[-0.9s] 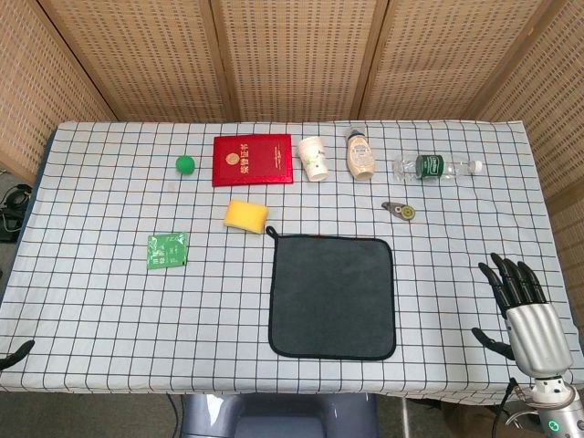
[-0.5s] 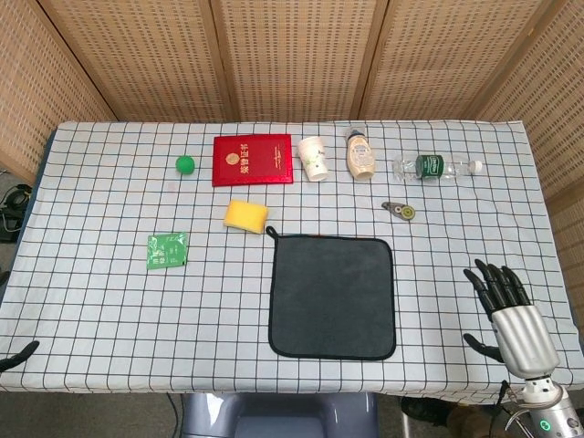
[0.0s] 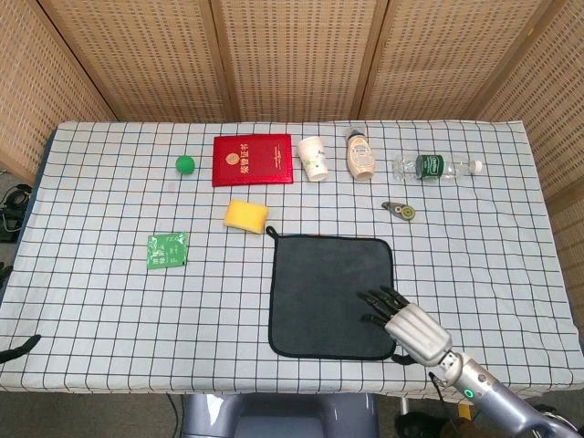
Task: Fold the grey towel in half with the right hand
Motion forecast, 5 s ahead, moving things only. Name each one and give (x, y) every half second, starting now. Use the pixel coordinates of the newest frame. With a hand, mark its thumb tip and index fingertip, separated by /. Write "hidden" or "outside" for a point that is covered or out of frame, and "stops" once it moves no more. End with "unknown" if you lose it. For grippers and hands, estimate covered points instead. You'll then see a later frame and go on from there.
grey and yellow towel: (332, 297) (332, 297) (332, 297) (332, 297) (332, 296) (332, 295) (332, 291) (332, 282) (332, 275) (332, 268) (333, 266)
right robot hand: (393, 357)/(362, 318) (359, 363)/(328, 333) (339, 364)/(310, 337) (335, 361)/(309, 337) (333, 356)/(310, 336) (331, 349)/(312, 332) (328, 335)/(320, 321) (329, 303)/(323, 289) (329, 278)/(323, 262) (328, 261)/(323, 244) (326, 254)/(322, 236)

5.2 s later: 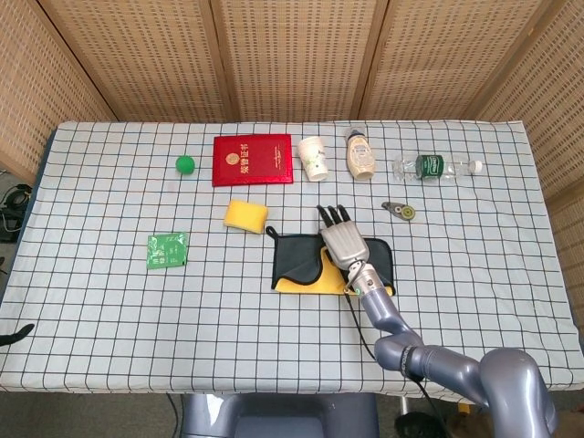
left robot hand: (33, 326)/(4, 258) (30, 326)/(1, 258) (31, 326)/(1, 259) (38, 328)/(10, 260) (42, 329)/(16, 261) (44, 329)/(19, 262) stops
right robot hand: (326, 251)/(321, 233) (326, 247)/(321, 228) (325, 248)/(310, 206) (334, 231)/(331, 202) (348, 253)/(343, 227) (356, 275)/(345, 249) (355, 274)/(343, 247) (362, 257)/(356, 227) (380, 244)/(381, 204) (391, 261)/(390, 202) (404, 258)/(403, 197)

